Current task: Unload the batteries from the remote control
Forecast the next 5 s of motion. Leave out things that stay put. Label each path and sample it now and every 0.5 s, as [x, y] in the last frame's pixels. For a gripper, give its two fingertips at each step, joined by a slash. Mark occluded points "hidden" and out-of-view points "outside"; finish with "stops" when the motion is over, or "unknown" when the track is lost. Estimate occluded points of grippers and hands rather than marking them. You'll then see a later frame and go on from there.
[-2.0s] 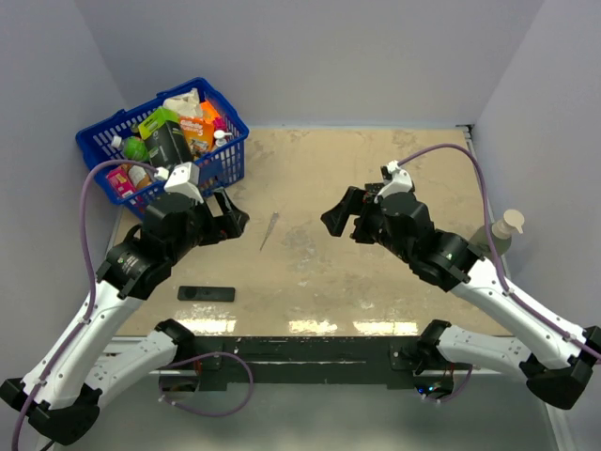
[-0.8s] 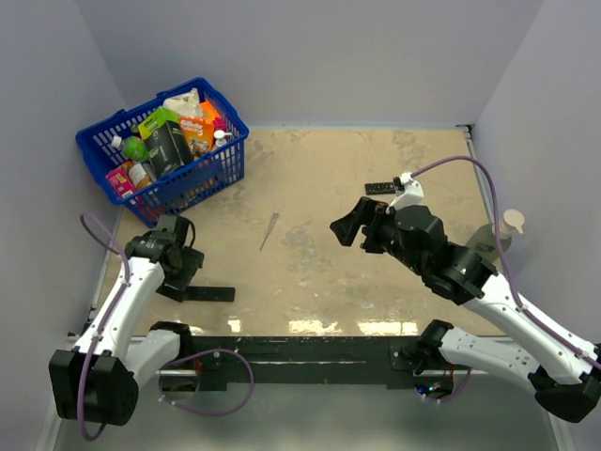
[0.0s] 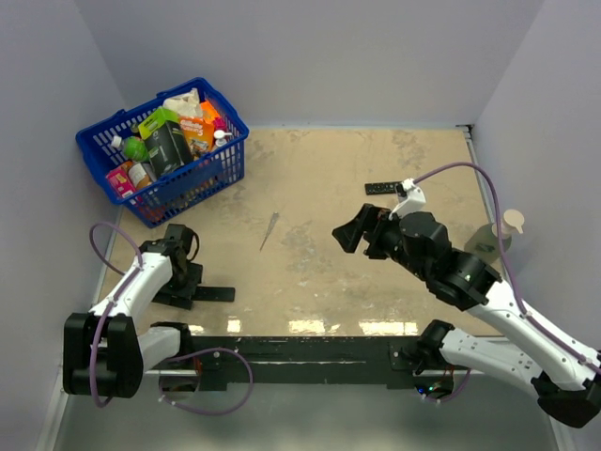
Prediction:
slim black remote with round pad: [207, 294] [207, 294] [207, 296] [217, 286] [242, 253] [260, 246] [265, 246] [265, 248] [266, 251] [277, 250] [281, 251]
robot's left gripper: [191, 306]/[197, 284] [191, 306]/[197, 286] [197, 303]/[200, 290] [206, 292]/[210, 280] [235, 249]/[240, 240] [260, 235]/[262, 232] [264, 235]/[264, 235] [265, 240]/[264, 240] [265, 239]/[264, 240] [260, 222]/[266, 221] [263, 235]/[272, 229]
robot's right gripper: [334, 230]/[364, 233] [329, 234]/[359, 236] [328, 234]/[357, 236] [307, 248]/[331, 238] [279, 259]/[295, 251] [264, 265]/[272, 257] [265, 268]/[273, 262] [264, 268]/[271, 263] [265, 268]/[268, 265] [276, 266]/[283, 263] [280, 265]/[290, 261]

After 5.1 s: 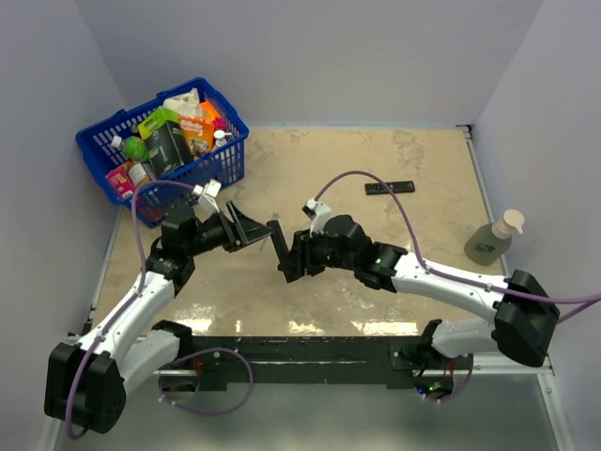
slim black remote with round pad: [281, 251] [276, 255] [275, 257] [272, 257] stops
robot's left gripper: [263, 235]/[272, 229] [266, 242]/[273, 236] [270, 242]/[271, 241] [263, 236]/[264, 235] stops
robot's right gripper: [280, 266]/[290, 262] [274, 271]/[284, 266] [269, 274]/[289, 266] [271, 270]/[290, 268] [268, 265]/[280, 265] [268, 265]/[278, 266] [271, 267]/[277, 268] [270, 266]/[276, 268] [269, 267]/[275, 269] [271, 270]/[274, 271] [272, 272]/[275, 273]

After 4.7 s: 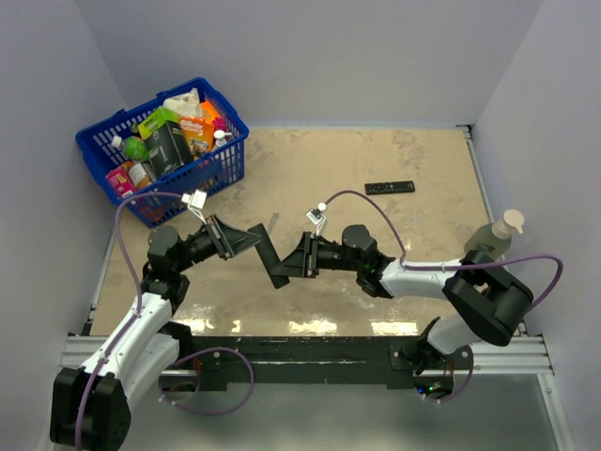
slim black remote with round pad: [269, 256] [268, 256] [267, 256] [268, 257] [267, 257] [266, 259] [265, 260] [263, 261] [257, 268] [251, 277] [251, 283]
small black battery cover: [279, 277] [278, 276] [278, 276] [278, 278] [278, 278] [278, 279] [275, 278] [272, 279] [278, 274] [294, 271] [306, 272]
robot's left gripper: [261, 236]/[261, 236] [259, 236]/[260, 236] [259, 235]/[259, 235] [259, 237]/[259, 237] [258, 238]/[258, 238] [257, 240]/[257, 239] [255, 242]/[255, 242] [254, 244]/[254, 243] [248, 249]/[249, 248] [244, 263]/[245, 262] [246, 267]/[247, 267]
robot's right gripper: [272, 272]/[274, 272] [272, 270]/[276, 275] [270, 267]/[273, 272] [272, 271]/[274, 273] [275, 276]/[279, 281] [280, 282]/[281, 284] [282, 281]/[283, 284] [281, 283]/[281, 283] [284, 276]/[284, 277] [298, 277]/[298, 277] [310, 277]/[311, 277]

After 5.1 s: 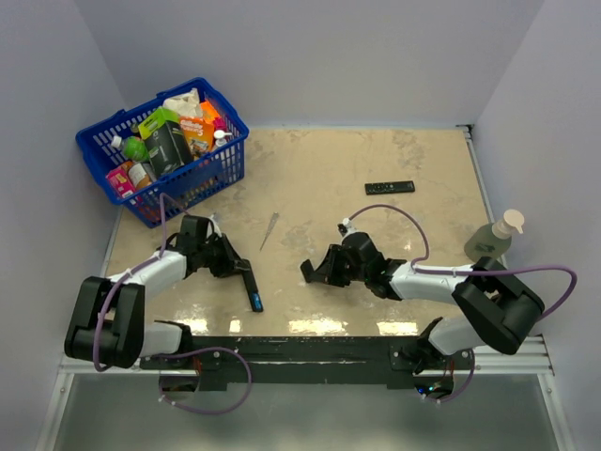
black multi-button remote with label: [390, 188] [390, 188] [390, 188] hidden [390, 188] [390, 188] [383, 193] [359, 204] [335, 223] [310, 241] [296, 250]
robot's left gripper: [246, 269]/[247, 268] [240, 267]/[248, 263] [225, 252]/[250, 243] [228, 241]/[252, 238] [228, 237]/[252, 236] [229, 239]/[253, 238] [231, 238]/[253, 238] [232, 239]/[254, 238] [235, 240]/[254, 240] [249, 234]/[266, 230] [268, 233]/[284, 228]
robot's right gripper: [311, 277]/[313, 277] [318, 272]/[329, 274] [328, 218]/[342, 223] [366, 187]/[382, 201] [381, 177]/[392, 194] [385, 181]/[395, 197] [384, 187]/[391, 196] [350, 207]/[361, 212] [332, 241]/[343, 244] [306, 244]/[314, 243] [286, 256]/[295, 255]

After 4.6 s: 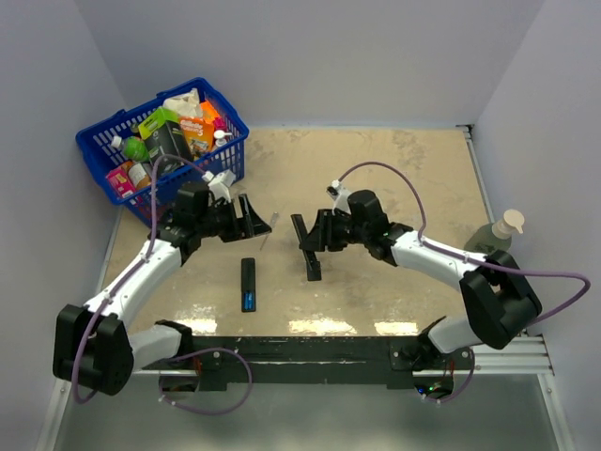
black multi-button remote with label: [304, 242] [294, 251] [284, 260] hidden hidden [279, 255] hidden hidden hidden hidden [281, 272]
robot's left gripper: [253, 232]/[270, 229] [269, 233]/[284, 228] [277, 234]/[278, 233] [273, 240]/[275, 239] [268, 242]/[270, 241] [267, 239]/[275, 234] [240, 231]/[252, 223] [224, 236]/[239, 228] [224, 239]/[238, 232] [229, 243]/[243, 237] [247, 248]/[262, 242]
robot's right gripper: [302, 245]/[310, 244] [285, 257]/[294, 256] [279, 264]/[288, 262] [269, 271]/[287, 264] [279, 285]/[289, 280] [287, 279]/[287, 278] [287, 283]/[296, 278] [279, 280]/[295, 270] [284, 283]/[297, 275] [286, 283]/[298, 276] [281, 279]/[293, 274]

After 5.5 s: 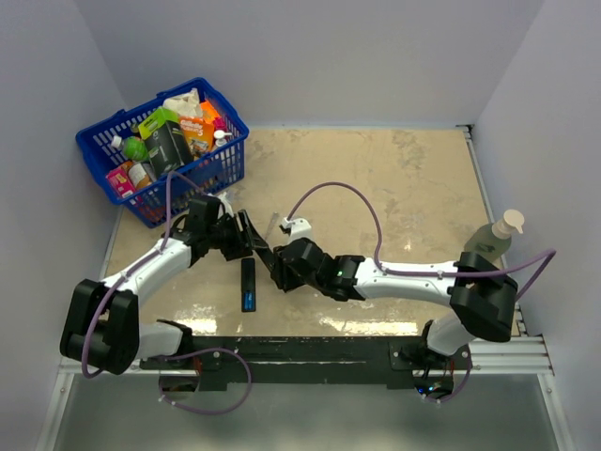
black multi-button remote with label: [270, 263] [269, 264] hidden [268, 273] [282, 265] [283, 251] [276, 243] [278, 248] [280, 256] stops
robot's left gripper: [253, 252]/[267, 245] [265, 250]/[266, 249] [259, 245]/[261, 243] [257, 252]/[259, 250] [247, 243]/[263, 232] [247, 228]/[262, 223] [258, 226]/[270, 227] [259, 233]/[270, 236] [263, 236]/[273, 237] [267, 242]/[276, 243] [270, 244]/[278, 245]
robot's right gripper: [274, 273]/[286, 269] [273, 274]/[283, 270] [267, 289]/[282, 280] [280, 287]/[282, 286] [282, 288]/[285, 286] [288, 268]/[290, 267] [281, 262]/[283, 261] [287, 269]/[289, 269] [287, 272]/[287, 272] stops

